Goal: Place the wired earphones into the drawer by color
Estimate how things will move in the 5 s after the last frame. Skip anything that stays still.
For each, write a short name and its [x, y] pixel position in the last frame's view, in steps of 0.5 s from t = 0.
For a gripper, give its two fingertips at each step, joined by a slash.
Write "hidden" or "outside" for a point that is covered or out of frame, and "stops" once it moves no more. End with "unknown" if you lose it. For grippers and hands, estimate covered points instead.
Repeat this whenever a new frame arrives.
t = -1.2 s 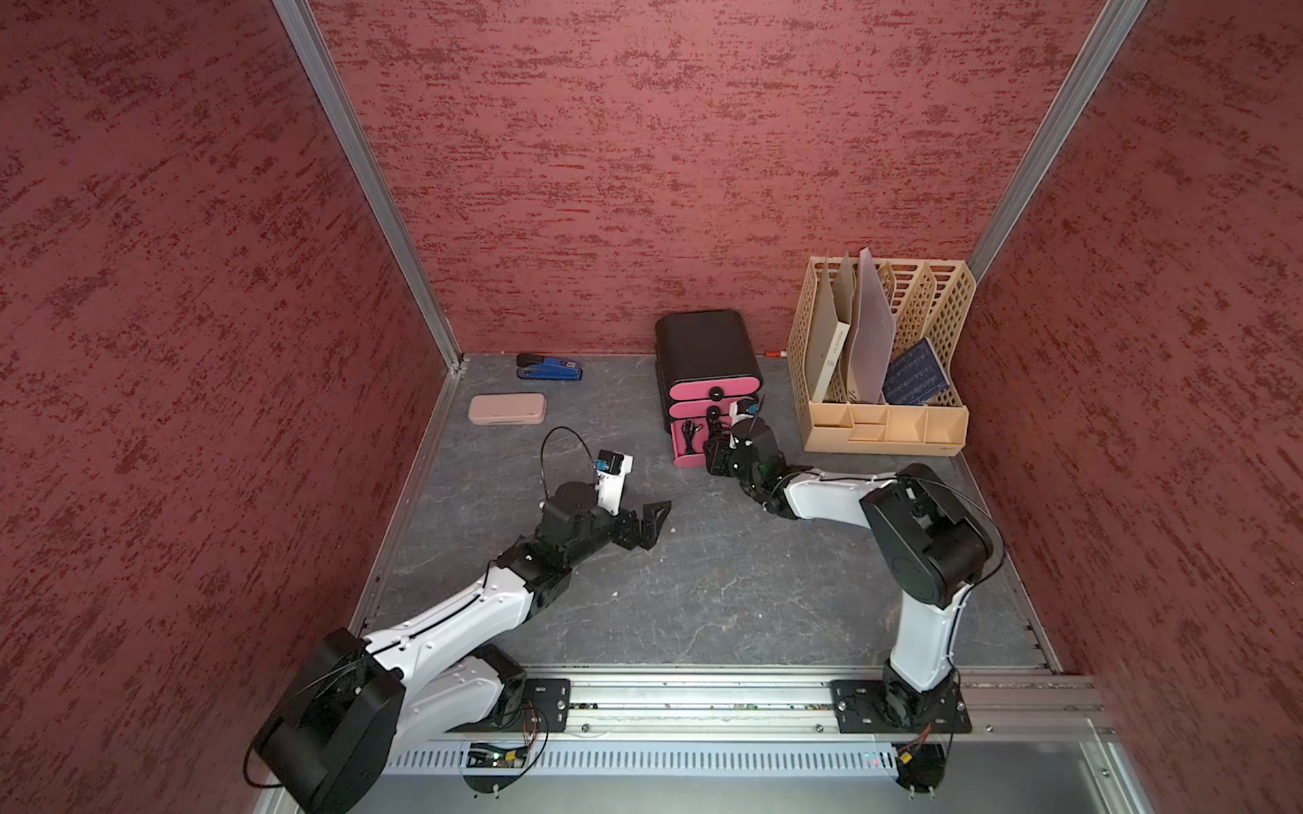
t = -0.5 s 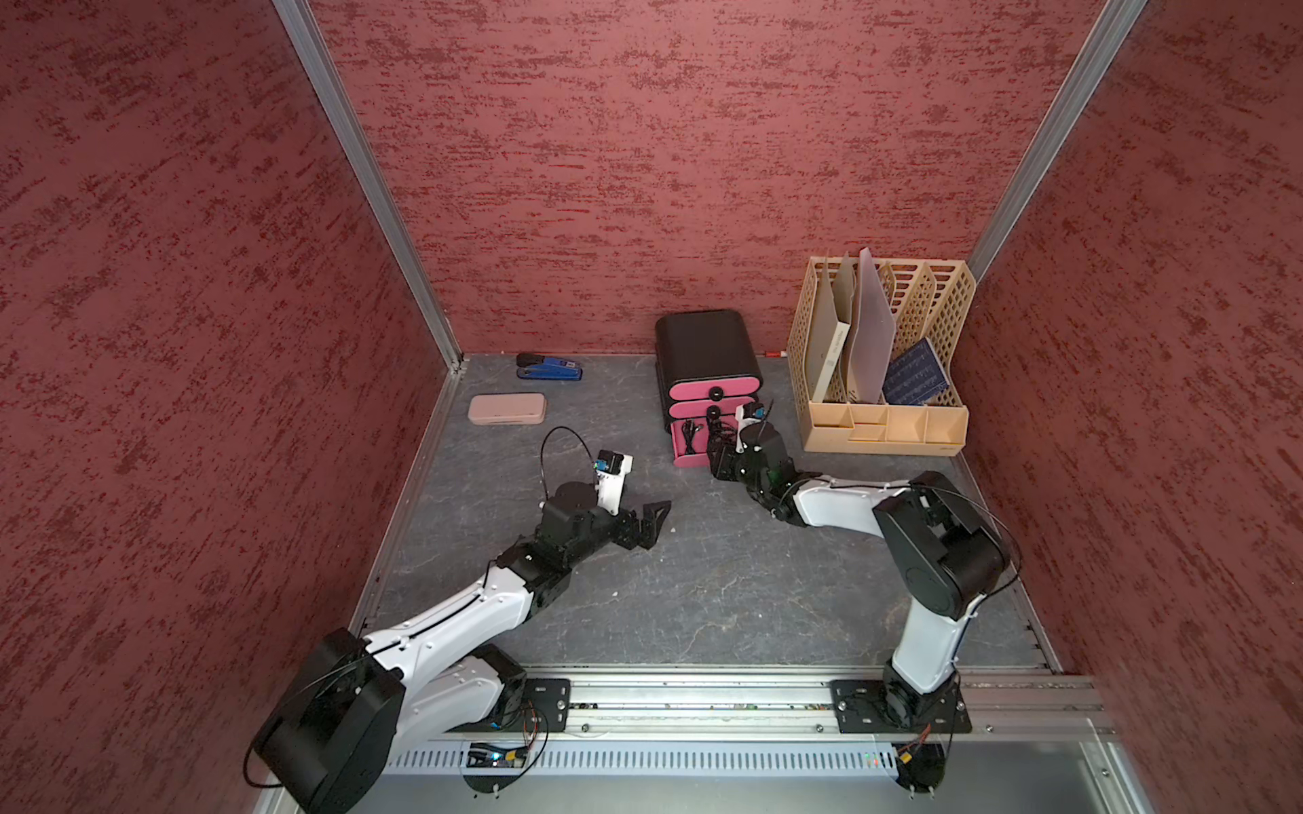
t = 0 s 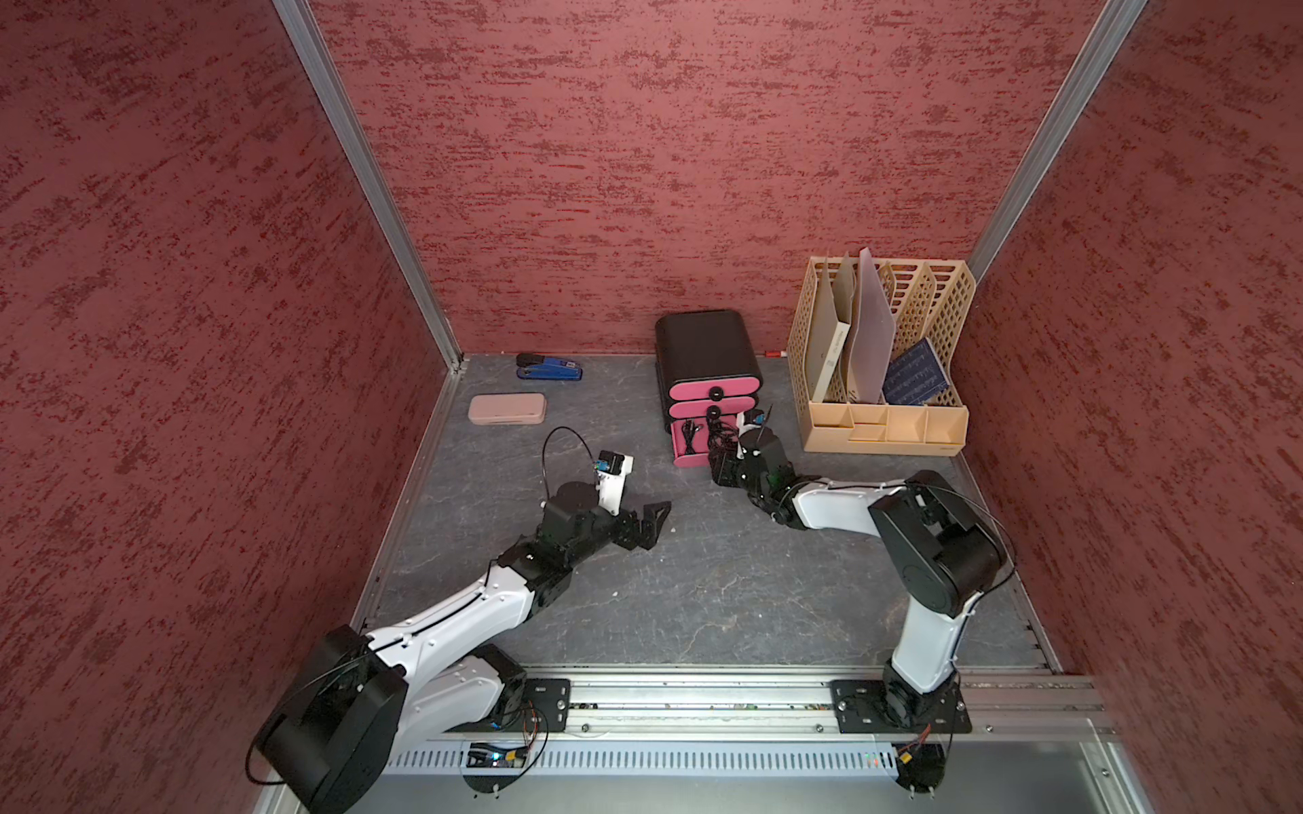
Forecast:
pink drawer with black knob: [708, 433] [708, 431] [708, 424] [708, 416] stops
robot's left gripper: [627, 489]/[669, 506] [627, 490]/[669, 507] [627, 490]/[669, 506] [627, 490]/[669, 506] [627, 490]/[669, 506] [626, 489]/[668, 505] [624, 486]/[667, 503] [603, 473]/[649, 494] [554, 455]/[607, 467] [492, 454]/[543, 451] [518, 449]/[564, 450]
robot's right gripper: [712, 454]/[729, 456] [709, 454]/[726, 457] [708, 440]/[725, 443] [708, 434]/[723, 439] [707, 427]/[721, 434] [706, 422]/[719, 430] [720, 431]/[735, 440] [758, 437]/[781, 441] [798, 459]/[849, 460] [810, 465]/[864, 466] [831, 454]/[886, 457]

